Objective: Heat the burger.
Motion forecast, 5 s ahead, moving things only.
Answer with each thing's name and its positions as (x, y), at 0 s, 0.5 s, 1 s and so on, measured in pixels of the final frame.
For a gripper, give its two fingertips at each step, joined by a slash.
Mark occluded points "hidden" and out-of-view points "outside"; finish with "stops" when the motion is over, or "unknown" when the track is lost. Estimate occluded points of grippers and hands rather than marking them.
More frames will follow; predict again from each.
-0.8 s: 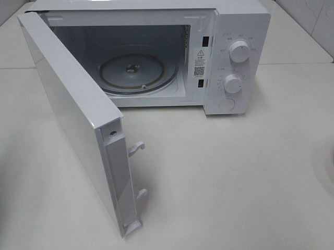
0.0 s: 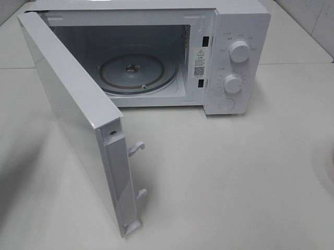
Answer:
white microwave door: (79, 120) (79, 120) (82, 118) (101, 103) (119, 82) (122, 69) (122, 66) stops
black robot gripper: outside (23, 73)/(20, 97) (40, 75)/(36, 99) (53, 76)/(51, 100) (67, 72)/(69, 96) (82, 65)/(87, 89) (105, 69)/(111, 94) (134, 64)/(141, 93) (165, 48)/(172, 83) (182, 40)/(194, 74) (194, 41)/(211, 72)

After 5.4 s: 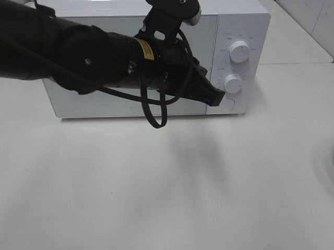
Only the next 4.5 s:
black robot gripper: (206, 71)/(222, 98) (163, 70)/(188, 102) (107, 70)/(111, 109) outside outside outside outside outside outside outside

